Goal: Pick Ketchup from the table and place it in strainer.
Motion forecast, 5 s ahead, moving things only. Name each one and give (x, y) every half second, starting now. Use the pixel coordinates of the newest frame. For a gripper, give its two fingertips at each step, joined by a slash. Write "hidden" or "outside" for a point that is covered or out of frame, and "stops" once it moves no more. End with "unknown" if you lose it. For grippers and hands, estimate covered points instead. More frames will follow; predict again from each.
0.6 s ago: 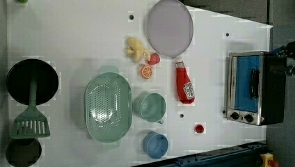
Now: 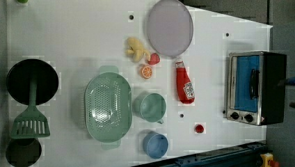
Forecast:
red ketchup bottle: (184, 83) (184, 83) (184, 83) (184, 83) (183, 83) (183, 83) (184, 84) (196, 85) (223, 84) (208, 84) (170, 95)
robot gripper: (278, 83)/(282, 82) (251, 86)/(256, 85) (224, 89)/(231, 88) (199, 92)/(208, 91) (190, 92)/(200, 92) (181, 93)/(192, 92) (176, 94)/(188, 93) (187, 96)/(199, 94) (212, 97)/(225, 95) (195, 98)/(210, 97) (156, 108)/(171, 108)

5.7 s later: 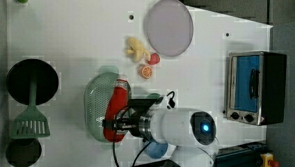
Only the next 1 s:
red ketchup bottle: (117, 111) (111, 111) (106, 112)
robot gripper: (103, 123)/(118, 122) (107, 117)/(121, 117) (111, 111)/(124, 112)

